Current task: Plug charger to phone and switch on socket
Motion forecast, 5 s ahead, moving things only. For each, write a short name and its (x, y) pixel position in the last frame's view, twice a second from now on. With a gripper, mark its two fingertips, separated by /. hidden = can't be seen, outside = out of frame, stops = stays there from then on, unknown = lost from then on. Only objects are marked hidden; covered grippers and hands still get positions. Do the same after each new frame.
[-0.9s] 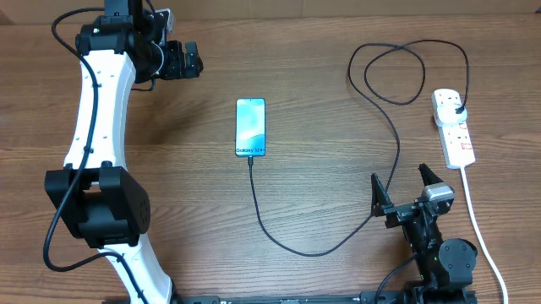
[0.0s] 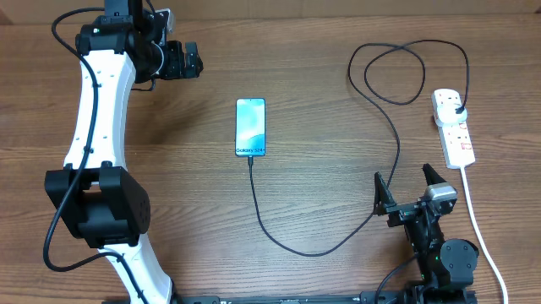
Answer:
robot's left gripper: (163, 72)/(201, 67) (163, 72)/(201, 67) (163, 72)/(201, 67) (163, 72)/(201, 67) (163, 71)/(201, 66) (120, 55)/(171, 52) (123, 133)/(174, 130) (129, 199)/(181, 199) (137, 194)/(186, 196) (141, 183)/(189, 186) (137, 172)/(182, 170)

